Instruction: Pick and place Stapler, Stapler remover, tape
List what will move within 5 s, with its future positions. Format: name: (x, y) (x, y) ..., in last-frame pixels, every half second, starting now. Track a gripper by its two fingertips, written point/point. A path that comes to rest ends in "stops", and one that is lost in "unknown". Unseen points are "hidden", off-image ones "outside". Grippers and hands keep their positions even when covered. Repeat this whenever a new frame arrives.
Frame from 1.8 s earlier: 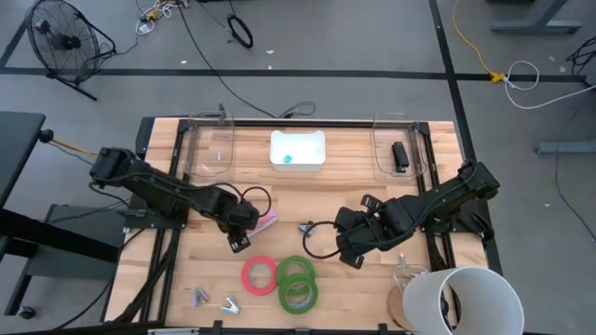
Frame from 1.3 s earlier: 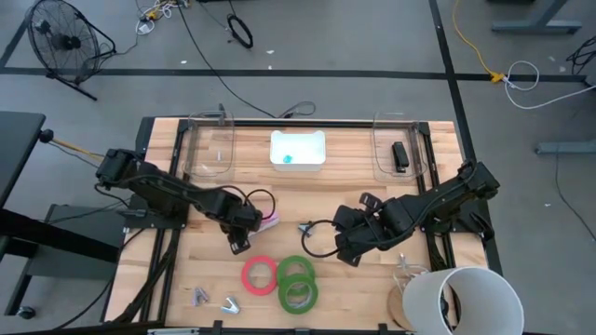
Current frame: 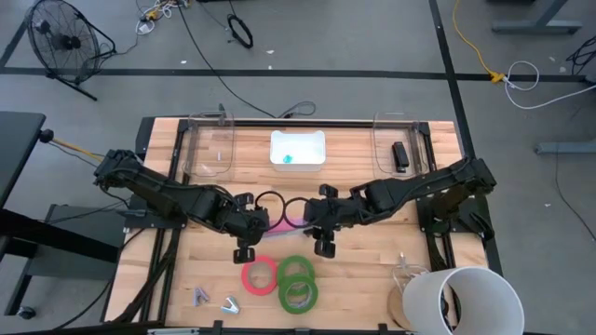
pink stapler: (284, 227) (284, 228) (285, 228) (285, 227) (286, 225) (284, 227) (286, 226) (291, 220) (328, 176) (370, 146) (393, 144)
robot's right gripper: (303, 231)/(305, 219) (302, 232)/(302, 220) (293, 230)/(293, 218) (297, 235)/(297, 221) (292, 227)/(292, 213) (290, 231)/(290, 220) (291, 230)/(291, 221) (300, 223)/(300, 214) (342, 190)/(347, 183) (381, 162)/(389, 158) (397, 163)/(406, 162)

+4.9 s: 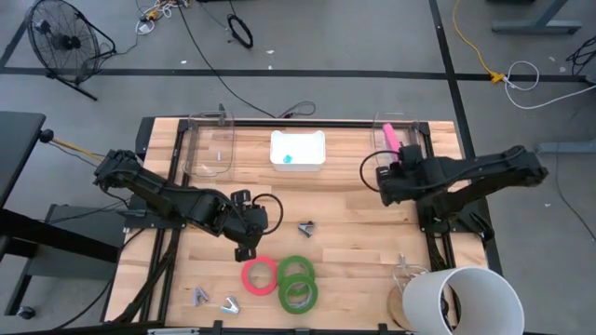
robot's right gripper: (394, 162)/(403, 161) (397, 159)/(405, 159) (389, 154)/(397, 155) (387, 150)/(395, 150) (383, 152)/(399, 153) (372, 146)/(383, 144) (351, 181)/(355, 177) (333, 211)/(336, 206) (317, 228)/(319, 223) (310, 228)/(313, 222) (309, 224)/(311, 218)

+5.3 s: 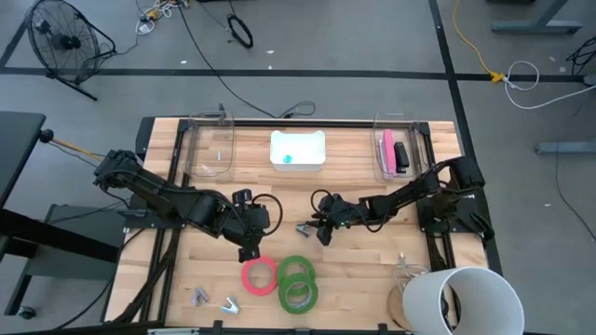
black and silver staple remover: (304, 229) (304, 229) (304, 229) (302, 229) (299, 224) (289, 182) (297, 142) (301, 141) (312, 158) stops
robot's left gripper: (263, 219)/(265, 232) (263, 219)/(265, 232) (264, 218)/(266, 231) (264, 218)/(266, 232) (264, 218)/(266, 232) (264, 218)/(266, 232) (264, 217)/(266, 231) (265, 217)/(267, 230) (266, 217)/(267, 230) (265, 221)/(267, 235) (272, 235)/(273, 249)
robot's right gripper: (308, 223)/(311, 217) (308, 224)/(310, 218) (307, 226)/(309, 220) (304, 226)/(304, 225) (301, 221)/(301, 219) (291, 179)/(292, 178) (299, 143)/(300, 142) (303, 137)/(305, 136) (301, 138)/(308, 132) (294, 177)/(296, 172) (317, 240)/(318, 235)

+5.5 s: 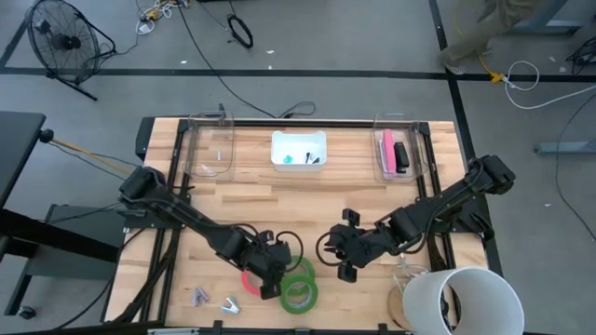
green tape roll: (298, 293) (298, 293) (298, 293) (298, 293) (298, 294) (298, 295) (297, 297) (296, 300) (294, 304) stops
robot's left gripper: (283, 263)/(284, 276) (287, 272)/(289, 284) (282, 258)/(285, 270) (282, 254)/(285, 266) stops
robot's right gripper: (325, 249)/(325, 246) (324, 246)/(325, 243) (322, 266)/(322, 263) (315, 281)/(315, 277) (307, 294)/(307, 284) (305, 289)/(305, 279) (307, 289)/(308, 280) (304, 291)/(305, 282) (300, 298)/(300, 290) (304, 288)/(304, 288) (307, 298)/(307, 298)

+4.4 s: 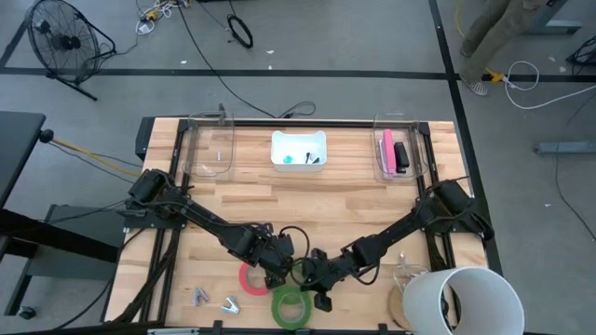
green tape roll: (292, 308) (292, 308) (292, 308) (292, 308) (292, 308) (292, 308) (292, 307) (294, 306) (295, 305) (304, 268) (315, 219)
robot's left gripper: (280, 252)/(283, 264) (280, 252)/(283, 264) (279, 251)/(282, 263) (275, 249)/(277, 261) (272, 245)/(275, 257) (271, 245)/(274, 257) (271, 244)/(274, 256) (271, 245)/(274, 257) (271, 245)/(274, 257) (272, 244)/(275, 256) (286, 228)/(288, 238)
robot's right gripper: (302, 291)/(302, 290) (305, 294)/(305, 293) (304, 303)/(304, 303) (301, 293)/(301, 293) (299, 300)/(299, 294) (296, 302)/(296, 288) (294, 297)/(294, 284) (293, 297)/(294, 284) (295, 291)/(295, 286) (303, 264)/(303, 261) (326, 202)/(328, 199)

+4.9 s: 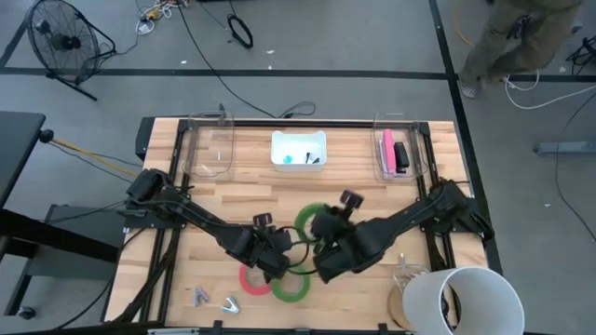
green tape roll: (314, 223) (319, 207) (317, 196) (315, 190) (312, 190) (305, 190) (282, 176) (241, 146) (216, 134) (211, 140) (207, 145)
robot's left gripper: (280, 236)/(282, 247) (277, 207)/(280, 215) (280, 198)/(283, 207) (294, 196)/(297, 209) (291, 185)/(298, 204) (293, 183)/(300, 201) (287, 179)/(289, 186) (224, 141)/(230, 146) (205, 126)/(211, 130) (201, 130)/(205, 134) (201, 133)/(206, 137)
robot's right gripper: (321, 214)/(323, 211) (329, 193)/(331, 190) (328, 182)/(330, 179) (328, 176)/(331, 173) (325, 178)/(328, 174) (312, 183)/(314, 180) (310, 186)/(317, 176) (323, 201)/(328, 192) (322, 214)/(324, 209) stops

